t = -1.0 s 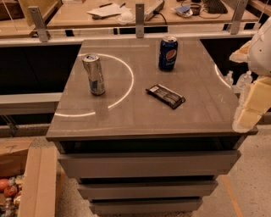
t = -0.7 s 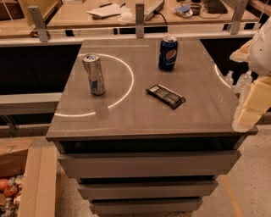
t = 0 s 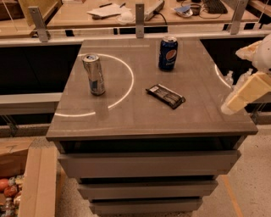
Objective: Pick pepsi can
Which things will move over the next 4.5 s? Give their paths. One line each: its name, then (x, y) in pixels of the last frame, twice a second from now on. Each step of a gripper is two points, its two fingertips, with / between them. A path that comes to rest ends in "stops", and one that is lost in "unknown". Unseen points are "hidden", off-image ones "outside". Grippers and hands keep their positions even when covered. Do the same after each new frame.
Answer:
blue Pepsi can: (168, 54) (168, 54) (168, 54) (168, 54) (168, 54) (168, 54) (168, 54) (167, 53) (166, 51) (167, 39)
robot gripper: (225, 110)/(237, 53) (214, 97)/(239, 51) (200, 86)/(232, 51) (187, 77)/(219, 50) (174, 69)/(204, 45) (161, 63)/(189, 40) (155, 60)/(180, 40) (154, 57)/(173, 42) (157, 53)/(167, 44) (159, 42)/(169, 31)

